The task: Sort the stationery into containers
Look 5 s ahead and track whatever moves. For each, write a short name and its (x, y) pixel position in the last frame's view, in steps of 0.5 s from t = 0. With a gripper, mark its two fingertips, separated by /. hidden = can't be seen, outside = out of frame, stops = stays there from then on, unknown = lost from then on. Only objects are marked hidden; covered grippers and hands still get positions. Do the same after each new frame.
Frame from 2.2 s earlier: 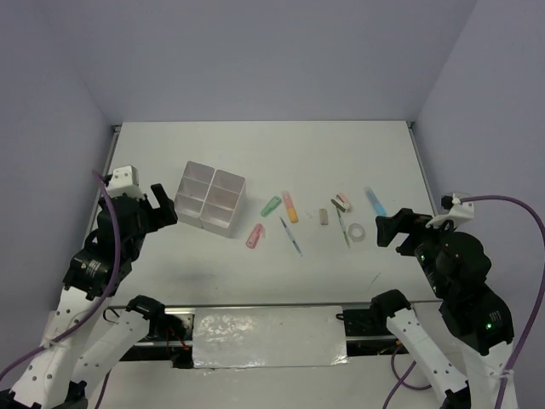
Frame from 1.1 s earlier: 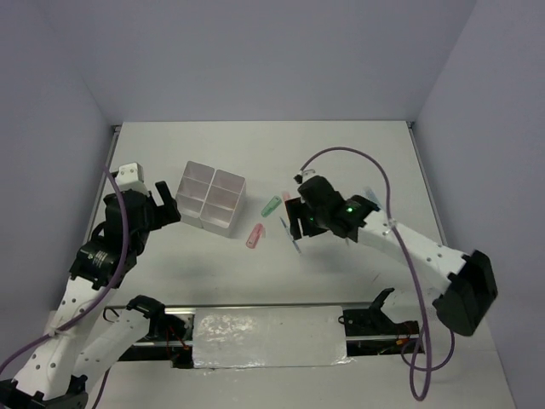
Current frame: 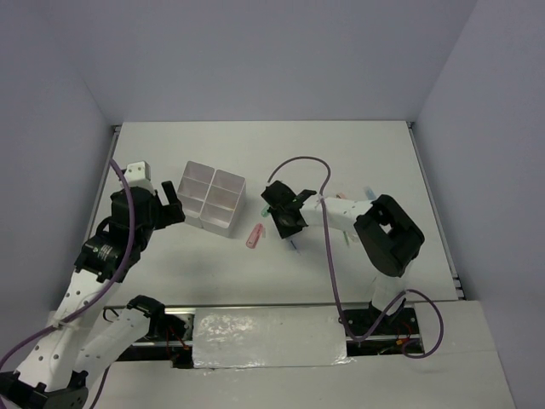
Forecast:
blue pen: (289, 233) (297, 233) (329, 226) (344, 234) (341, 236) (340, 237) (340, 238) (340, 238) (329, 239) (313, 241) (283, 243)
clear pen cap: (264, 232) (264, 232) (264, 232) hidden hidden hidden hidden hidden hidden hidden (275, 203)
robot's left gripper: (147, 208)/(179, 202) (159, 208)/(190, 202) (254, 224)/(273, 228) (263, 232)/(276, 234) (261, 231)/(274, 232) (259, 231)/(272, 232) (259, 232)/(270, 232) (262, 233)/(268, 233) (265, 233)/(267, 233) (275, 210)/(277, 210) (272, 202)/(274, 202)
robot's right gripper: (285, 235)/(289, 233) (294, 234)/(296, 233) (332, 225)/(334, 225) (343, 231)/(345, 231) (339, 234)/(341, 234) (338, 235)/(340, 234) (338, 235)/(340, 235) (338, 235)/(340, 235) (333, 234)/(336, 234) (311, 239)/(313, 239) (280, 243)/(281, 242)

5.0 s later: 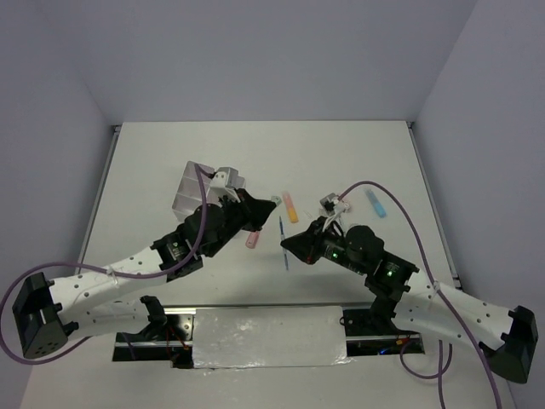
blue pen: (284, 243) (279, 245) (278, 240) (279, 237) (279, 236) (279, 235) (279, 232) (279, 229) stops
robot's left gripper: (272, 202)/(273, 203) (275, 200)/(276, 200) (276, 201)/(277, 201) (276, 201)/(277, 201) (276, 203)/(277, 204) (276, 204)/(278, 204) (277, 203)/(278, 203) (279, 203)/(280, 204) (274, 205)/(277, 206) (278, 212)/(280, 214) (284, 221)/(284, 221)
robot's right gripper: (282, 242)/(283, 241) (276, 244)/(277, 243) (277, 238)/(278, 237) (277, 235)/(278, 234) (278, 234)/(279, 233) (277, 233)/(279, 232) (278, 229)/(279, 228) (279, 224)/(281, 223) (276, 227)/(277, 225) (275, 222)/(276, 221) (268, 233)/(275, 225)

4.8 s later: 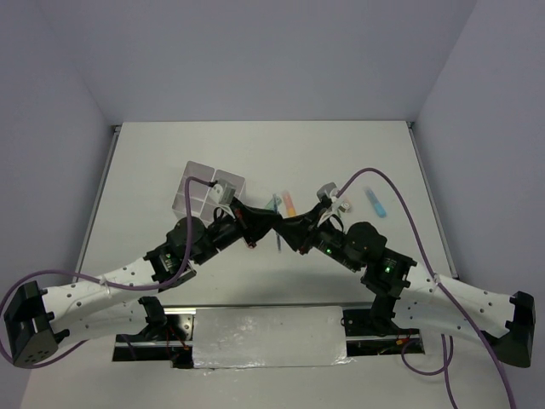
blue pen: (277, 224) (279, 226) (282, 228) (279, 231) (280, 227) (279, 219) (278, 216) (274, 217) (271, 220) (258, 219) hidden
clear pen cap: (275, 200) (278, 203) (280, 205) (277, 207) (278, 204) (273, 197) (269, 195) (267, 197) (267, 201) (257, 199) hidden
robot's left gripper: (280, 215)/(280, 215) (284, 223)/(285, 224) (276, 211)/(287, 225) (276, 202)/(285, 212) (283, 207)/(283, 207) (278, 197)/(278, 197) (275, 194)/(275, 194) (273, 192)/(273, 192) (275, 208)/(278, 211) (263, 209)/(266, 211) (203, 159)/(207, 158)
robot's right gripper: (273, 225)/(277, 221) (272, 233)/(272, 232) (272, 231)/(273, 229) (269, 234)/(271, 233) (270, 231)/(272, 229) (269, 217)/(270, 215) (267, 213)/(269, 211) (263, 215)/(265, 213) (260, 223)/(261, 221) (264, 236)/(279, 209) (294, 233)/(315, 212)

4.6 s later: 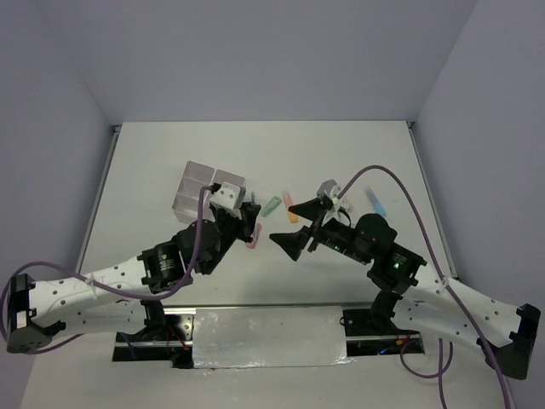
blue pen: (253, 217) hidden hidden hidden hidden (191, 169) stops
clear pen cap: (253, 198) hidden hidden hidden hidden hidden (189, 160) stops
green pen: (342, 228) (342, 228) (342, 228) hidden hidden (342, 228) (342, 228) (340, 226) (339, 215) (364, 210) (373, 211)
robot's left gripper: (256, 203)/(259, 205) (191, 152)/(195, 151) (181, 145)/(184, 144) (184, 152)/(191, 149) (177, 164)/(203, 152) (170, 175)/(198, 162) (168, 213)/(199, 209) (169, 213)/(200, 210) (187, 211)/(215, 206) (270, 209)/(294, 204) (296, 208)/(312, 204)
robot's right gripper: (270, 234)/(288, 208) (296, 234)/(316, 212) (297, 240)/(316, 218) (297, 242)/(316, 220) (302, 213)/(330, 207) (335, 210)/(355, 211) (335, 221)/(348, 221) (336, 226)/(342, 226) (338, 219)/(338, 219) (363, 208)/(363, 208) (373, 212)/(373, 212)

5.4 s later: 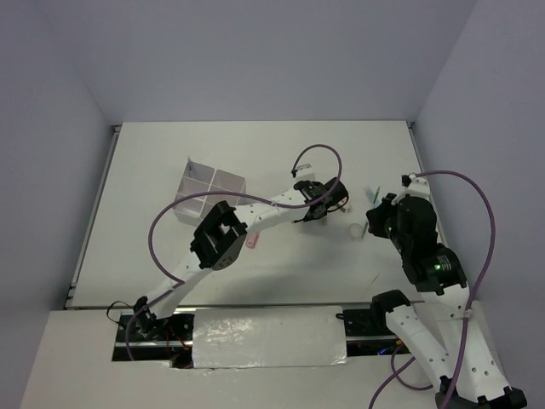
green pen: (371, 212) (368, 214) (366, 214) (333, 222) (300, 231) (275, 239) (268, 237) (267, 235) (268, 234) (269, 233) (271, 229)
clear pen cap: hidden hidden hidden hidden (264, 174) (265, 193) (266, 198) stops
robot's left gripper: (296, 215)/(312, 211) (298, 215)/(308, 212) (304, 213)/(304, 213) (294, 203)/(294, 203) (264, 180)/(264, 180) (265, 196)/(266, 196) stops
robot's right gripper: (370, 212)/(370, 212) (367, 213)/(367, 213) (365, 213)/(365, 213) (345, 219)/(345, 219) (296, 232)/(296, 232) (268, 243)/(268, 243) (267, 235)/(267, 235) (266, 234)/(266, 234) (267, 233)/(267, 233) stops

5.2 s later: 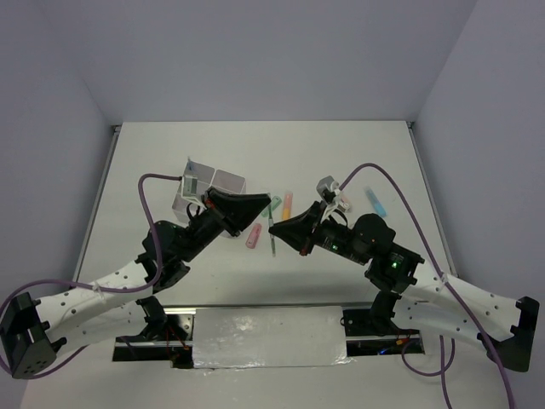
green pen: (272, 228) (271, 226) (267, 222) (269, 225) (269, 230) (269, 230) (268, 231) (266, 225) (260, 223) (256, 222) (244, 212)
clear pen cap: (269, 199) (268, 199) (265, 198) (266, 200) (268, 207) (268, 207) hidden hidden hidden (251, 201) (241, 192)
robot's left gripper: (268, 196)/(268, 196) (267, 197)/(268, 197) (269, 200)/(273, 206) (274, 209)/(275, 211) (276, 216)/(277, 220) (267, 194)/(273, 209) (271, 197)/(276, 205) (271, 198)/(271, 198) (258, 198)/(259, 199) (260, 212)/(263, 215) (243, 197)/(247, 198)
robot's right gripper: (270, 227)/(270, 227) (270, 224)/(270, 224) (266, 223)/(266, 223) (264, 226)/(267, 222) (261, 230)/(261, 230) (260, 233)/(261, 231) (259, 234)/(260, 233) (258, 224)/(259, 222) (252, 225)/(253, 223) (250, 227)/(251, 225) (250, 247)/(265, 218)

